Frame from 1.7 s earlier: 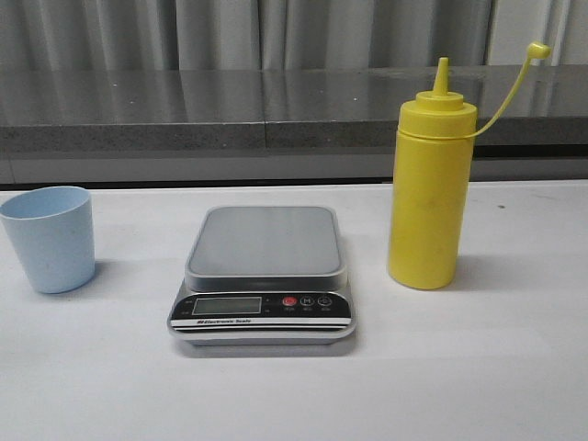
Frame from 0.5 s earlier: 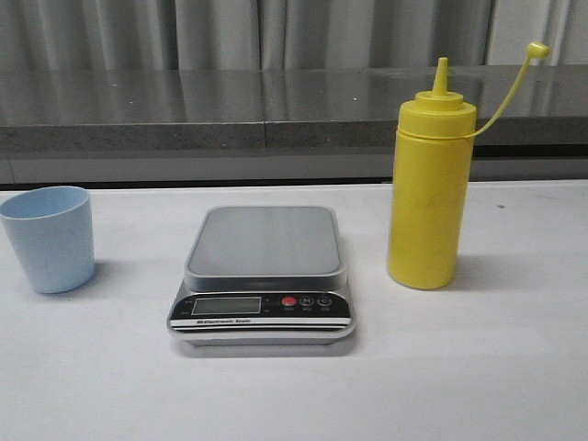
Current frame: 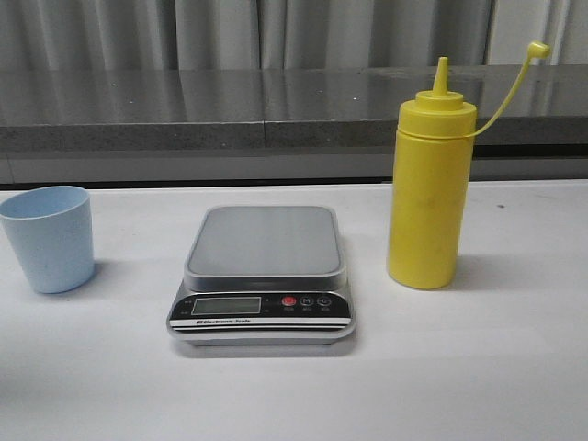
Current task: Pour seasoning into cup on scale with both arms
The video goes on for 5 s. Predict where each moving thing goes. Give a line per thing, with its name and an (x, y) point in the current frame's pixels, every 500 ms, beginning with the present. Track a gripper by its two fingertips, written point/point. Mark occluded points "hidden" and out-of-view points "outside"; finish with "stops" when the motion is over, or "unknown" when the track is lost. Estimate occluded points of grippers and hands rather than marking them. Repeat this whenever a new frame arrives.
light blue cup: (51, 239) (51, 239) (51, 239) (51, 239) (86, 185) (143, 128) (231, 130) (249, 193) stops
left gripper: outside outside (20, 185)/(0, 182) (39, 218)/(10, 219) (68, 173)/(45, 176) (114, 116)/(100, 120) (207, 118)/(193, 119) (231, 181)/(216, 180) (238, 182)/(216, 181) (248, 168)/(203, 162) (174, 76)/(109, 72)

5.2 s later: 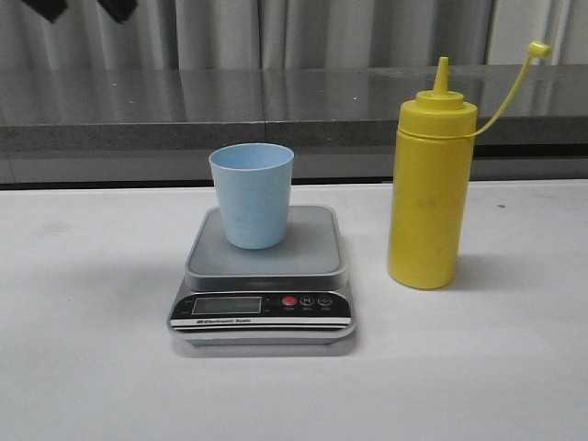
right gripper: outside outside outside outside outside outside outside outside (532, 129)/(565, 124) (498, 146)/(528, 137) (441, 176)/(465, 159)

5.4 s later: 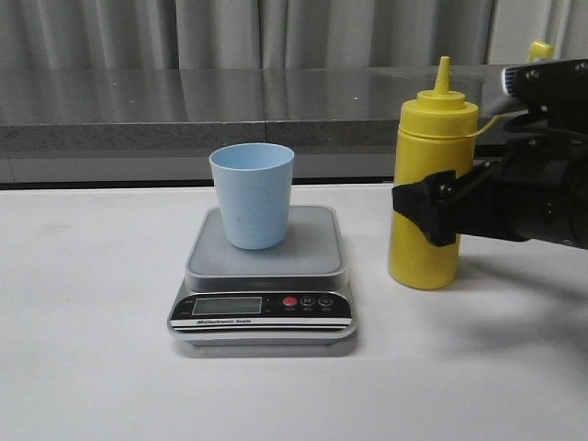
yellow squeeze bottle: (431, 186) (431, 166) (430, 145) (430, 124) (397, 99) (392, 114) (386, 101) (378, 88) (413, 84) (437, 28) (441, 18)
right gripper: (395, 199)/(415, 176) (389, 172)/(409, 153) (383, 144)/(403, 129) (378, 117)/(397, 106) (344, 108)/(362, 99) (351, 144)/(362, 130) (356, 147)/(365, 132) (354, 142)/(364, 127) (350, 111)/(374, 103) (374, 21)/(397, 19) (380, 2)/(402, 0)

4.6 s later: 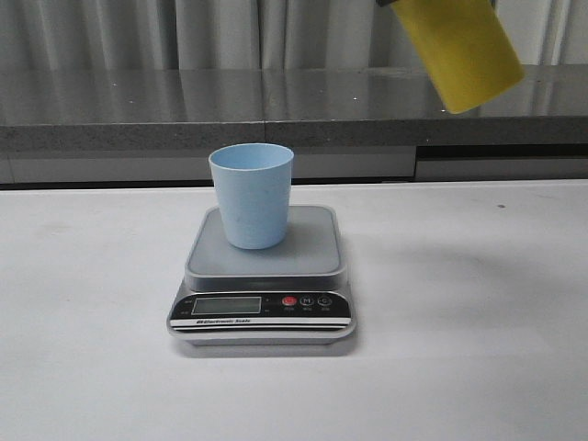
yellow squeeze bottle: (441, 14) (441, 19) (439, 41) (434, 87) (425, 128) (416, 166) (419, 179) (420, 184) stops
right gripper: (380, 0)/(402, 0) (380, 3)/(402, 0) (381, 22)/(402, 17) (384, 65)/(402, 60) (380, 105)/(399, 97) (376, 143)/(395, 131) (378, 156)/(398, 143) (376, 169)/(401, 153) (388, 189)/(416, 167) (433, 188)/(462, 167) (512, 115)/(545, 108)

